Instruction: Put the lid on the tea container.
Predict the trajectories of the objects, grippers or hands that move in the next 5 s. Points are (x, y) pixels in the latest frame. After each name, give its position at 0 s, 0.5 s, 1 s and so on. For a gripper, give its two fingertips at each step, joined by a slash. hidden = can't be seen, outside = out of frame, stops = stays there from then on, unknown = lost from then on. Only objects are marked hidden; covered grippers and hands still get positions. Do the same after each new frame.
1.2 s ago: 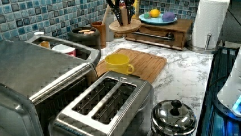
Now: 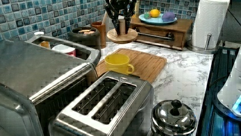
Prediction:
round wooden lid with knob: (122, 34) (120, 32) (117, 30) (111, 24) (101, 18) (96, 17) (90, 17) (86, 24) (86, 24) (85, 26) (84, 27)
black robot gripper: (119, 35)/(127, 33) (117, 33)/(125, 32) (114, 30)/(122, 29) (108, 25)/(116, 24) (98, 19)/(106, 18) (93, 18)/(100, 17) (87, 18)/(94, 17) (83, 25)/(90, 24) (83, 25)/(92, 24) (75, 20)/(92, 18) (75, 20)/(93, 18)

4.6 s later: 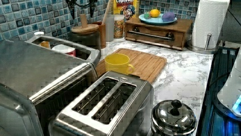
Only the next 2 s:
black robot gripper: (73, 19)/(92, 17) (75, 20)/(93, 18) (77, 21)/(95, 19) (77, 17)/(95, 16) (78, 15)/(95, 15)

